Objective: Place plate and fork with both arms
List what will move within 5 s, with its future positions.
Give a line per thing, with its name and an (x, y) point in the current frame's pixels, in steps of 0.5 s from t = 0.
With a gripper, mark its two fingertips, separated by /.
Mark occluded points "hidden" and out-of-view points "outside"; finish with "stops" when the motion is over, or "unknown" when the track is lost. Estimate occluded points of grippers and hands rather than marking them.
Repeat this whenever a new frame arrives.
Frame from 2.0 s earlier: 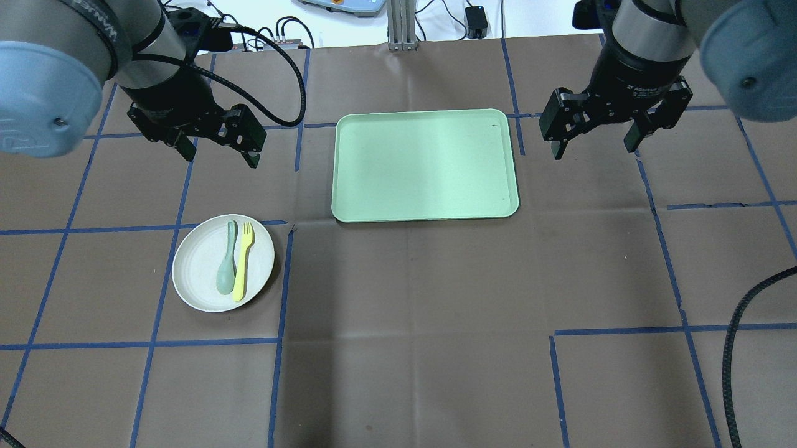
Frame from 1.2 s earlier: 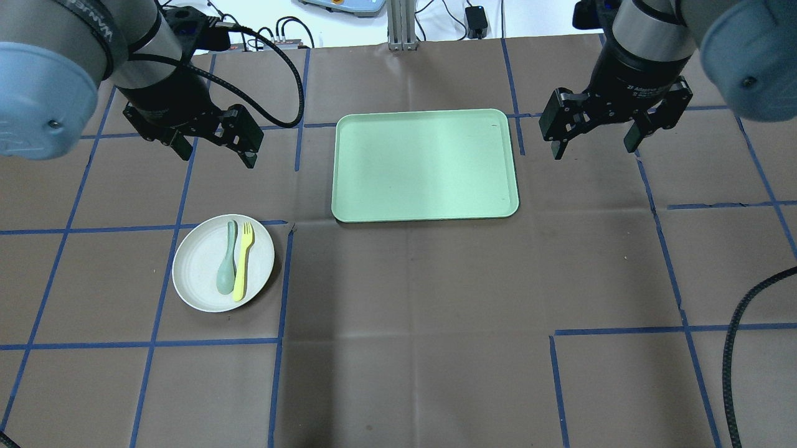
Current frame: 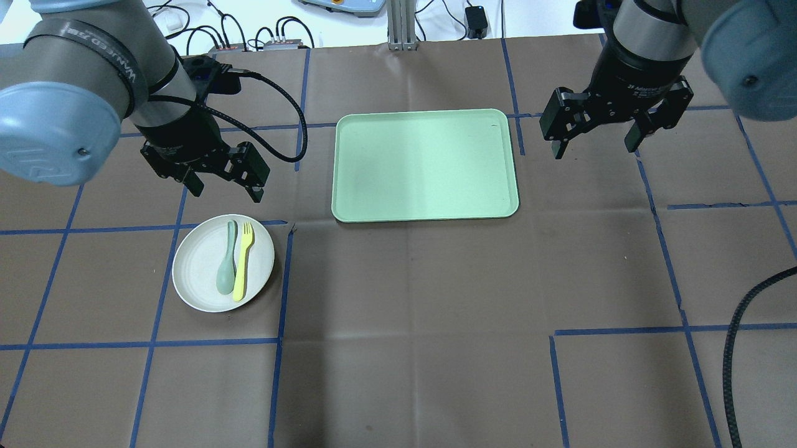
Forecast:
white round plate: (223, 263) (223, 263) (223, 263) (223, 263) (223, 263) (223, 263) (223, 263) (223, 263) (229, 264) (245, 251) (279, 228)
yellow plastic fork: (243, 261) (243, 261) (243, 261) (243, 261) (243, 261) (243, 261) (243, 261) (243, 261) (248, 261) (264, 249) (297, 226)
pale green spoon: (228, 259) (228, 259) (228, 259) (228, 259) (228, 259) (228, 259) (228, 259) (228, 259) (232, 259) (249, 247) (282, 225)
robot's left gripper: (204, 191)/(258, 196) (163, 201)/(217, 202) (127, 222)/(178, 221) (144, 241)/(190, 240) (151, 254)/(193, 253) (157, 263)/(194, 259) (164, 267)/(197, 264) (175, 269)/(190, 267) (182, 267)/(184, 267) (195, 257)/(197, 256) (225, 244)/(227, 243)

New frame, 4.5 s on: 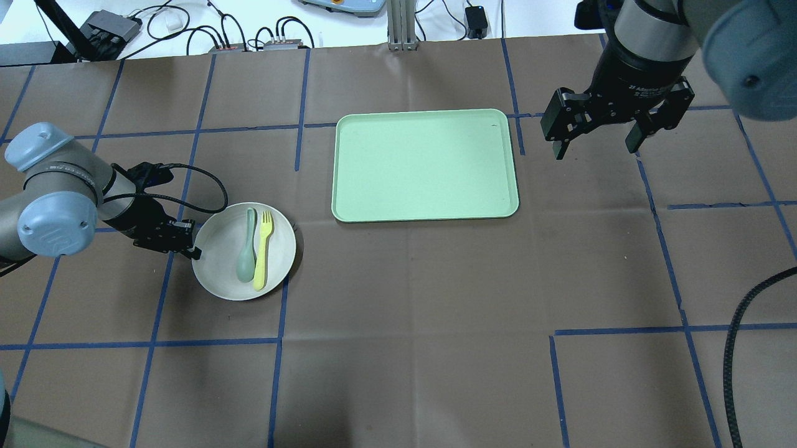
white round plate: (244, 251) (278, 229) (312, 207) (358, 180) (411, 150) (419, 149) (420, 151) stops
yellow plastic fork: (263, 250) (295, 227) (328, 204) (373, 179) (424, 148) (433, 147) (433, 150) stops
pale green spoon: (248, 248) (280, 226) (313, 204) (359, 179) (411, 149) (419, 148) (419, 150) stops
robot's left gripper: (194, 257)/(196, 257) (224, 244)/(225, 244) (260, 220)/(261, 220) (312, 190)/(313, 189) (362, 161)/(364, 160) (375, 161)/(377, 160) (375, 161)/(376, 160) (372, 164)/(376, 163) (363, 165)/(379, 159) (319, 151)/(357, 143) (266, 132)/(319, 128)

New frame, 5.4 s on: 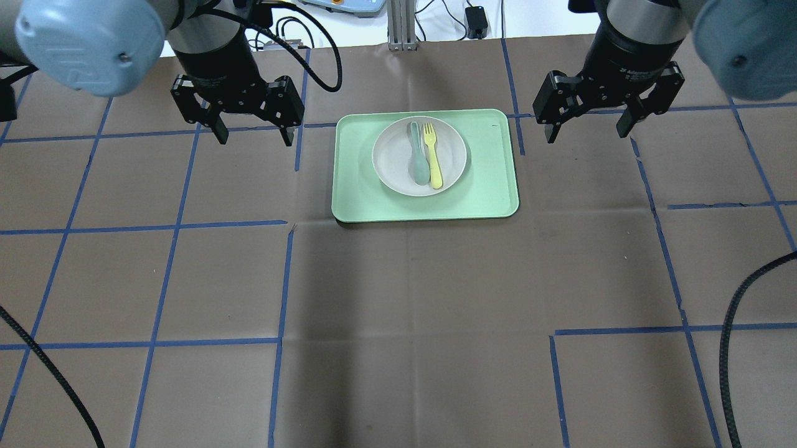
robot's left gripper: (222, 142)/(282, 144) (187, 163)/(247, 168) (167, 195)/(230, 200) (162, 190)/(226, 196) (162, 190)/(226, 195) (166, 188)/(229, 193) (165, 184)/(228, 189) (171, 192)/(233, 197) (173, 193)/(234, 198) (175, 188)/(237, 189) (173, 186)/(237, 182)
robot's right gripper: (549, 130)/(614, 126) (525, 108)/(587, 104) (483, 112)/(540, 108) (438, 123)/(490, 121) (424, 136)/(471, 133) (424, 145)/(465, 142) (427, 148)/(461, 146) (431, 153)/(455, 153) (432, 149)/(450, 149) (432, 154)/(448, 153) (431, 158)/(447, 158)

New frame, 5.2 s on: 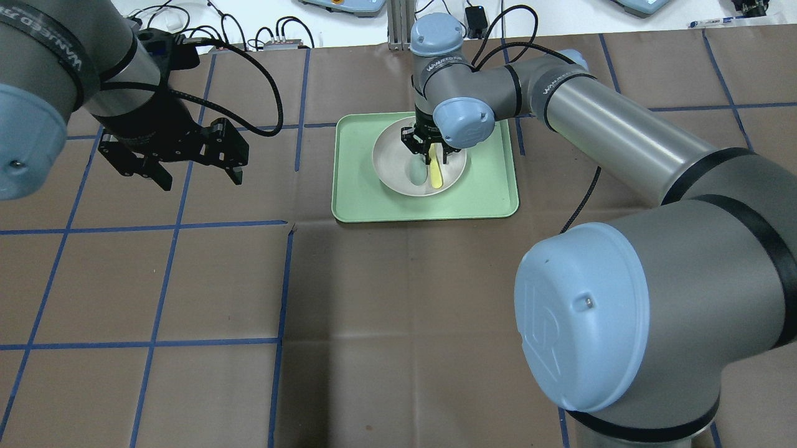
yellow plastic fork: (432, 156) (434, 156) (436, 154) (435, 144) (435, 130) (465, 126) (485, 138) (493, 152) (490, 155) stops
robot's right gripper: (431, 159)/(446, 159) (431, 160)/(447, 160) (435, 160)/(442, 160) (433, 151)/(441, 151) (434, 135)/(441, 134) (461, 132)/(469, 132) (485, 146)/(493, 145) (490, 160)/(497, 160) (484, 158)/(502, 157) (481, 134)/(525, 132) (518, 130)/(569, 127)

